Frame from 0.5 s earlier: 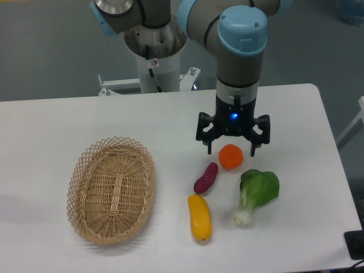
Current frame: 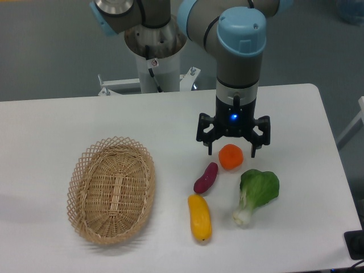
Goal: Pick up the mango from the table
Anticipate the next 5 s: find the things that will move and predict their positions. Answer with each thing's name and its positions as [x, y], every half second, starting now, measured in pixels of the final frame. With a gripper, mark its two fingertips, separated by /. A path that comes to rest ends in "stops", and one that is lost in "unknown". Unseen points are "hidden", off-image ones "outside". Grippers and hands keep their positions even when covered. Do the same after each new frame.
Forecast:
yellow mango: [200, 217] [200, 217] [200, 217] [200, 217] [200, 217] [200, 217] [200, 217] [201, 219] [206, 224] [203, 214] [198, 196]
gripper: [250, 154]/[211, 152] [252, 168]/[213, 167] [229, 187]/[193, 189] [221, 208]/[187, 210] [216, 216]/[184, 218] [216, 219]/[185, 221] [211, 220]/[191, 221] [211, 221]/[197, 222] [218, 226]/[202, 228] [213, 215]/[195, 218] [207, 198]/[189, 200]

